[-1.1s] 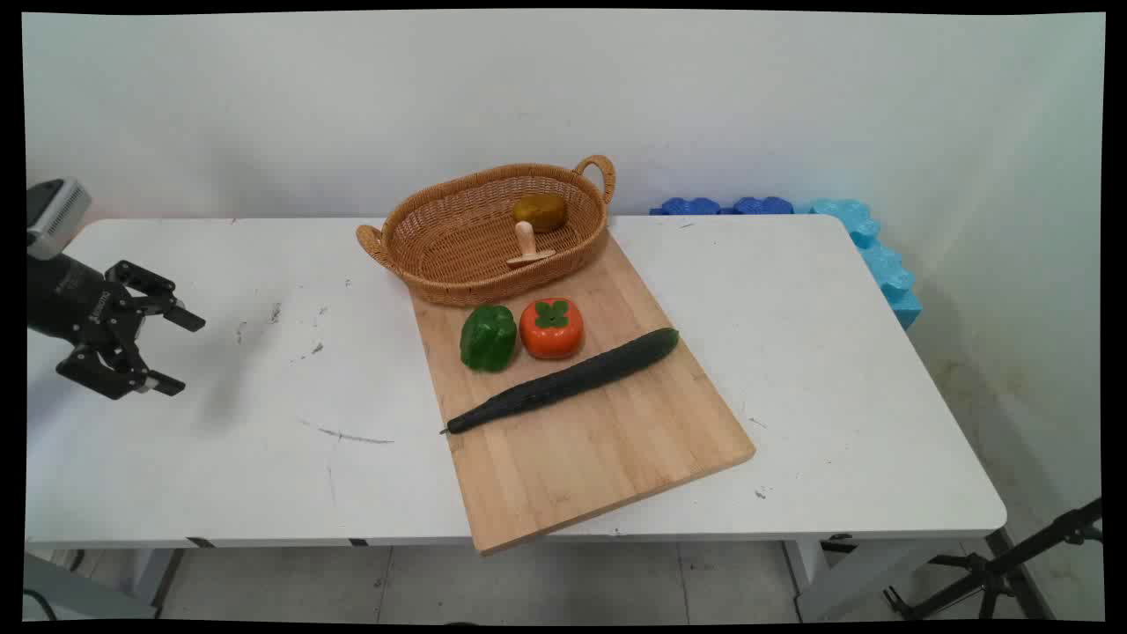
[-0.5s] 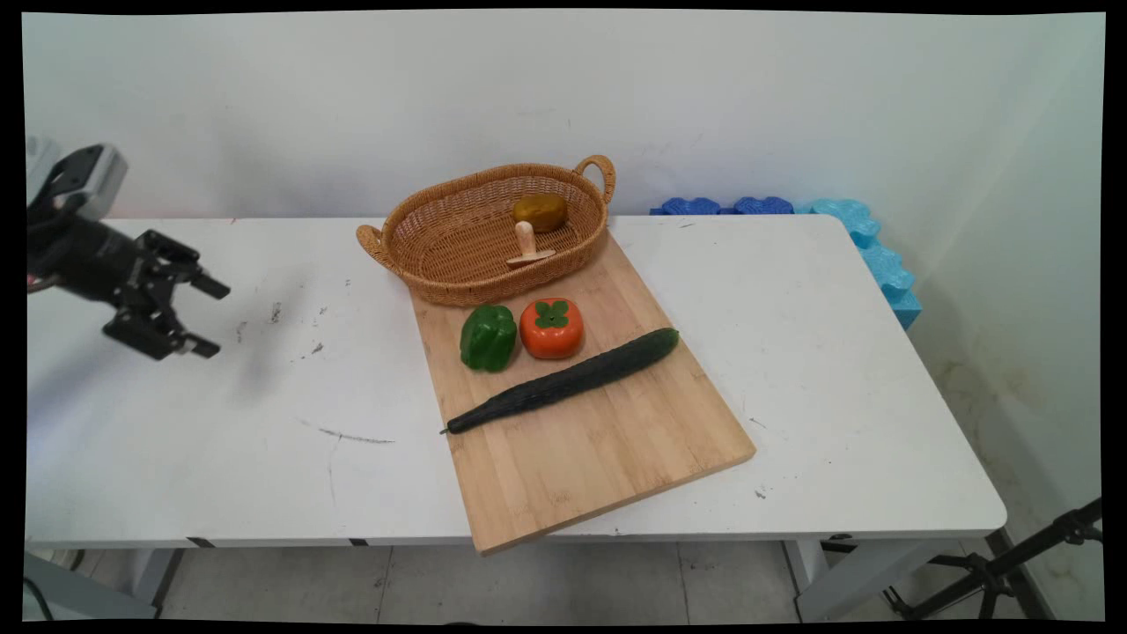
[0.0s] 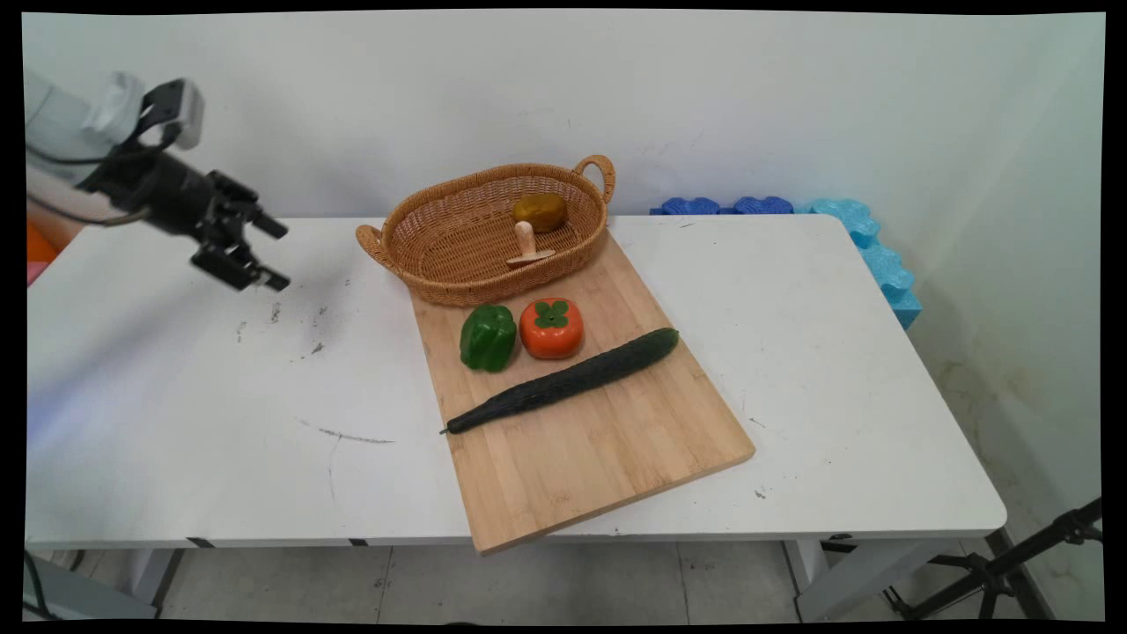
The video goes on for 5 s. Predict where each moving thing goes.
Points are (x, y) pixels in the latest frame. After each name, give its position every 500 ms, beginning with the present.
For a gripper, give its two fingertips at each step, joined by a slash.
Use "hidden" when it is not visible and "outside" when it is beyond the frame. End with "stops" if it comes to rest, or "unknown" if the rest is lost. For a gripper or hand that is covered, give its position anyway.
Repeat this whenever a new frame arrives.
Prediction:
brown kiwi fruit: (541, 213) (541, 213) (541, 213) (541, 213) (541, 213) (540, 213) (538, 212) (537, 211) (532, 188) (537, 170) (557, 178)
black robot gripper: (285, 232)/(285, 284) (356, 175)/(366, 222) (413, 157)/(424, 202) (466, 149)/(477, 192) (506, 165)/(514, 205) (521, 178)/(527, 213) (527, 187)/(533, 217) (533, 197)/(538, 222) (532, 176)/(537, 201) (538, 160)/(545, 183) (558, 166)/(567, 188)

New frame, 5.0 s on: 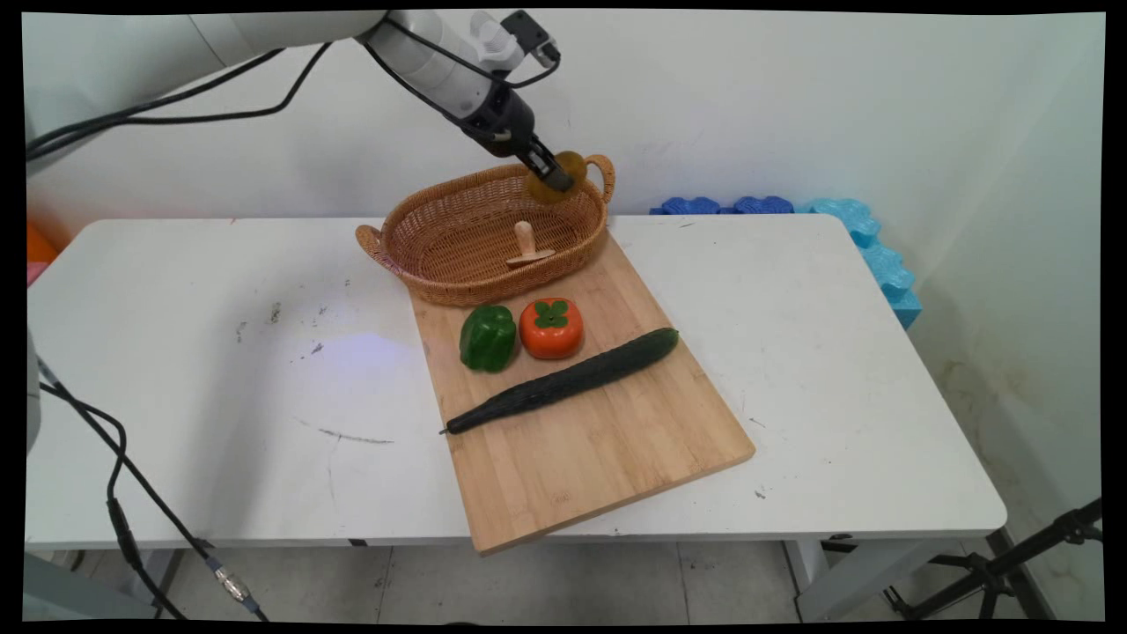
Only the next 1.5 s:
brown kiwi fruit: (557, 178) (583, 211) (598, 244) (608, 266)
black robot gripper: (558, 166)/(567, 188) (585, 197)/(597, 220) (602, 228)/(614, 250) (613, 248)/(625, 269)

